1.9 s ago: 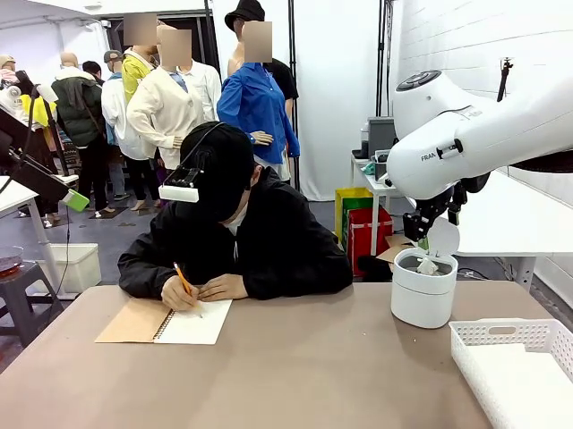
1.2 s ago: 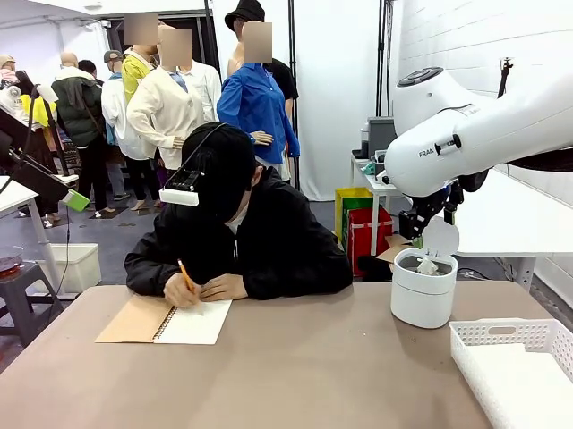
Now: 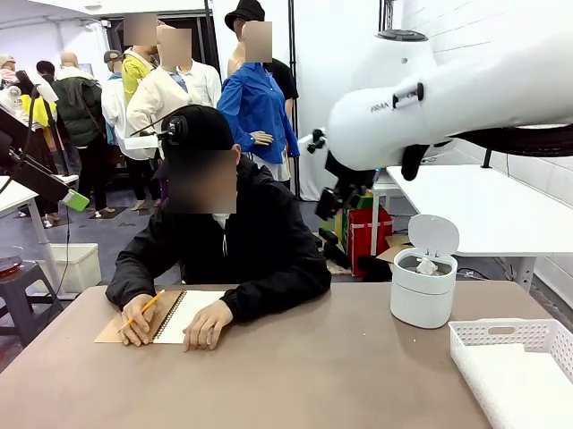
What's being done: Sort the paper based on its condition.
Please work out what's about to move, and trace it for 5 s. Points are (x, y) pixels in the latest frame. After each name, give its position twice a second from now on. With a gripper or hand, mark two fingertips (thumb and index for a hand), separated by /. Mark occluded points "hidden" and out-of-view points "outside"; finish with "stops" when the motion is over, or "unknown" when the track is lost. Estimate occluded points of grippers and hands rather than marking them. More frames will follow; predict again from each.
white notebook sheet: (194, 317) (194, 317) (194, 317) (194, 317) (195, 316) (197, 311) (199, 306) (201, 302) (208, 295) (213, 293) (215, 290)
hand on the left: (149, 320)/(148, 340) (158, 324)/(154, 337) (160, 323)/(155, 335) (161, 323)/(156, 334) (161, 323)/(156, 335) (161, 324)/(155, 336) (161, 324)/(155, 337) (161, 324)/(156, 337) (161, 324)/(156, 336) (162, 323)/(157, 334) (163, 314)/(155, 327)
hand on the right: (184, 331)/(185, 349) (191, 322)/(188, 340) (189, 321)/(185, 340) (188, 320)/(183, 337) (195, 317)/(189, 327) (203, 317)/(200, 324) (206, 312)/(208, 319) (215, 302)/(221, 308) (225, 298)/(225, 305) (239, 294)/(232, 303) (242, 289)/(235, 299)
robot's right gripper: (355, 209)/(327, 228) (306, 192)/(275, 200) (301, 197)/(270, 202) (302, 193)/(272, 201) (302, 193)/(272, 201) (302, 193)/(272, 201) (302, 192)/(272, 200) (298, 186)/(269, 197) stops

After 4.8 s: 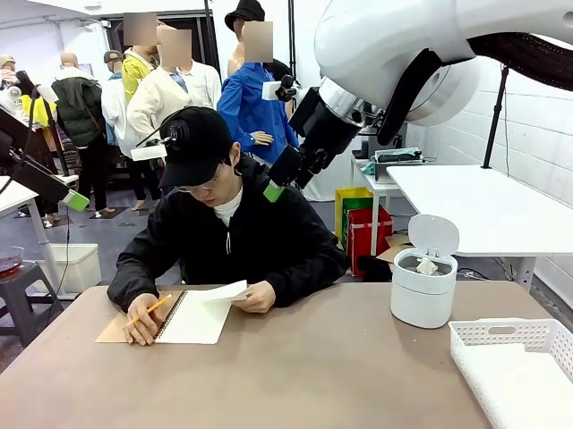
white notebook sheet: (213, 293) (218, 285) (222, 277) (308, 269) (311, 270) (311, 272) stops
orange pencil: (148, 311) (149, 298) (150, 285) (146, 286) (152, 281) (170, 275) (188, 269) (190, 267) (187, 267) (184, 266) (180, 265)
hand on the left: (163, 320)/(157, 333) (163, 306)/(153, 316) (164, 292)/(149, 299) (158, 295)/(144, 301) (162, 290)/(158, 299) (178, 285)/(175, 293) (195, 280)/(191, 286) (196, 277)/(192, 283) (193, 274)/(190, 281) (192, 275)/(187, 283) (191, 276)/(186, 284)
hand on the right: (239, 294)/(233, 303) (246, 282)/(239, 293) (253, 270)/(244, 283) (303, 267)/(292, 281) (304, 267)/(293, 280) stops
robot's right gripper: (298, 187)/(269, 197) (298, 187)/(269, 197) (298, 187)/(269, 197) (298, 187)/(269, 197) (298, 187)/(269, 197) (298, 187)/(269, 197) (298, 187)/(269, 197) (298, 187)/(269, 197) (298, 187)/(269, 197) (298, 187)/(269, 197) (312, 208)/(280, 205)

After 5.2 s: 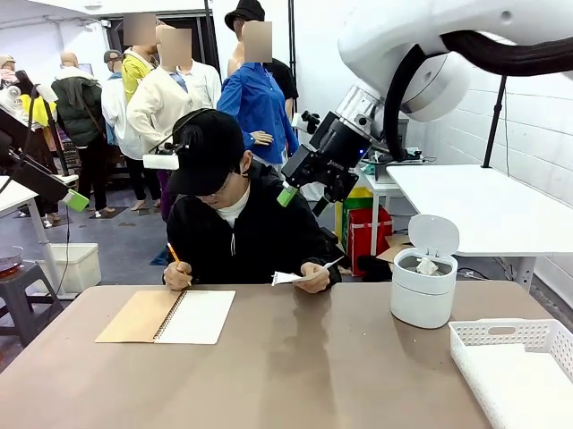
white notebook sheet: (307, 274) (308, 274) (308, 274) (308, 274) (309, 275) (309, 275) (309, 275) (310, 275) (304, 270) (317, 250) (348, 211)
orange pencil: (179, 265) (190, 268) (191, 269) (192, 268) (191, 267) (187, 266) (190, 260) (197, 263) (183, 267) (183, 265) (171, 277)
hand on the left: (191, 276)/(186, 284) (200, 278)/(196, 285) (200, 278)/(197, 285) (200, 278)/(196, 285) (199, 278)/(195, 285) (196, 275)/(191, 283) (199, 267)/(194, 274) (207, 272)/(201, 279) (191, 275)/(184, 282) (189, 272)/(182, 279) (177, 283)/(171, 291)
hand on the right: (306, 271)/(293, 282) (308, 272)/(295, 283) (308, 272)/(295, 283) (308, 272)/(295, 283) (309, 272)/(296, 283) (309, 273)/(296, 284) (309, 273)/(296, 284) (309, 273)/(296, 284) (307, 272)/(295, 284) (260, 280)/(261, 295) (212, 301)/(210, 312)
robot's right gripper: (314, 216)/(282, 205) (321, 221)/(287, 202) (328, 229)/(294, 204) (344, 233)/(314, 203) (354, 261)/(320, 234) (347, 283)/(314, 254) (323, 293)/(300, 267) (312, 285)/(305, 276) (304, 273)/(303, 272) (302, 244)/(302, 244) (342, 209)/(342, 208)

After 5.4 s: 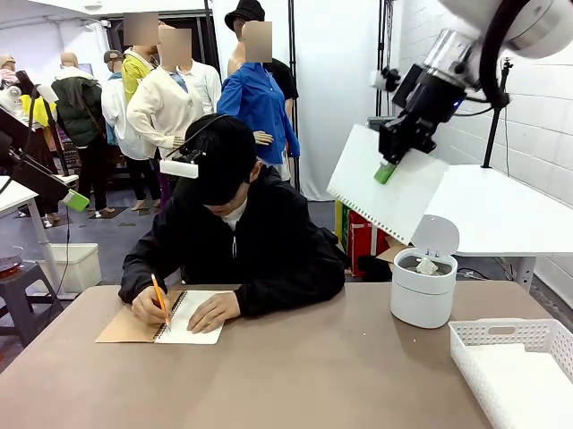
white notebook sheet: (388, 183) (444, 181) (487, 228) (493, 233) (509, 243) (524, 253) (536, 278) (538, 317) (529, 334) (516, 339) (516, 347)
orange pencil: (161, 303) (164, 307) (164, 307) (170, 304) (171, 302) (173, 300) (172, 298) (169, 298) (159, 293) (135, 283) (143, 307)
hand on the left: (169, 312)/(165, 320) (175, 313)/(171, 322) (173, 313)/(169, 324) (178, 311)/(176, 321) (180, 309)/(177, 318) (182, 307)/(178, 316) (180, 306)/(176, 315) (177, 307)/(172, 315) (167, 301)/(160, 311) (143, 288)/(133, 301) (150, 315)/(148, 335)
hand on the right: (194, 315)/(188, 329) (194, 315)/(188, 329) (194, 315)/(188, 329) (194, 315)/(188, 329) (195, 315)/(189, 328) (196, 314)/(190, 328) (197, 314)/(191, 327) (197, 314)/(191, 327) (197, 314)/(191, 327) (197, 314)/(191, 328) (194, 321)/(197, 344)
robot's right gripper: (385, 178)/(385, 178) (439, 184)/(438, 184) (476, 226)/(475, 226) (480, 229)/(480, 229) (479, 228)/(479, 228) (501, 231)/(501, 231) (529, 274)/(529, 274) (542, 326)/(542, 326) (531, 342)/(531, 342) (510, 347)/(509, 347) (521, 351)/(500, 348)

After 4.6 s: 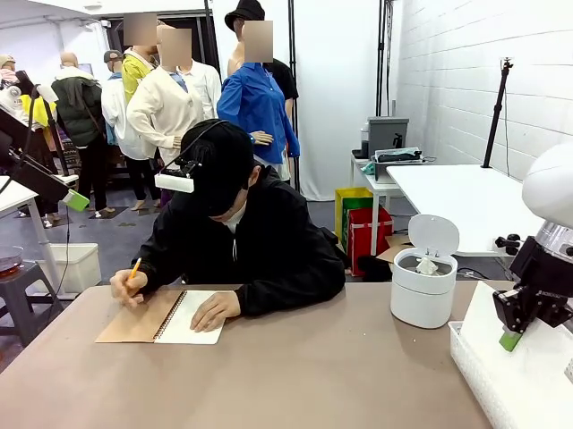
white notebook sheet: (514, 340) (516, 350) (519, 370) (521, 387) stops
white notebook sheet: (194, 317) (194, 317) (194, 317) (195, 314) (196, 310) (197, 307) (198, 304) (208, 299) (220, 293) (217, 294) (197, 292)
orange pencil: (131, 281) (145, 307) (149, 309) (146, 313) (141, 315) (140, 316) (139, 316) (140, 316) (141, 315) (145, 311) (161, 290)
hand on the left: (138, 285)/(128, 298) (152, 316)/(150, 335) (157, 320)/(156, 336) (157, 321)/(157, 338) (154, 321)/(156, 338) (152, 323)/(155, 339) (151, 325)/(153, 340) (152, 324)/(154, 339) (153, 323)/(155, 339) (157, 317)/(157, 334) (175, 296)/(165, 308)
hand on the right: (197, 314)/(191, 328) (194, 322)/(196, 344) (196, 324)/(194, 342) (199, 317)/(198, 331) (201, 313)/(205, 320) (205, 312)/(211, 317) (209, 310)/(217, 314) (219, 306)/(226, 312) (230, 301)/(236, 311) (229, 299)/(234, 310) (226, 287)/(220, 302)
robot's right gripper: (509, 348)/(507, 348) (526, 350)/(500, 346) outside/(527, 328) outside/(534, 310) outside/(531, 306) outside/(531, 307) (534, 285)/(497, 303) (442, 263)/(416, 286) (379, 208)/(350, 221) (352, 167)/(319, 171) (347, 166)/(315, 169)

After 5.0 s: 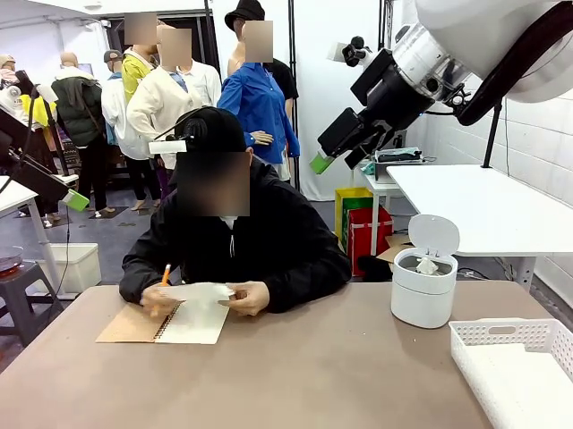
white notebook sheet: (197, 292) (203, 287) (273, 275) (279, 275) (286, 272) (288, 272) (290, 273) stops
orange pencil: (161, 290) (150, 292) (145, 292) (144, 293) (144, 293) (162, 299) (165, 305) (164, 308) (162, 308) stops
hand on the left: (175, 296)/(165, 308) (166, 298)/(149, 305) (166, 300)/(143, 305) (165, 301)/(142, 306) (163, 300)/(144, 307) (171, 305)/(166, 314) (173, 309)/(169, 319) (171, 311)/(167, 321) (170, 311)/(166, 320) (167, 309)/(163, 320) (166, 308)/(161, 319)
hand on the right: (226, 287)/(220, 302) (230, 279)/(222, 295) (278, 274)/(273, 286) (280, 274)/(275, 285) (283, 271)/(278, 281) (285, 272)/(278, 282) stops
robot's right gripper: (347, 166)/(315, 169) (348, 166)/(315, 169) (348, 166)/(315, 169) (348, 166)/(315, 169) (348, 166)/(315, 169) (354, 191)/(319, 187) (359, 241)/(319, 224) (341, 262)/(304, 235) (341, 266)/(305, 237) (329, 282)/(301, 247) (316, 291)/(293, 252)

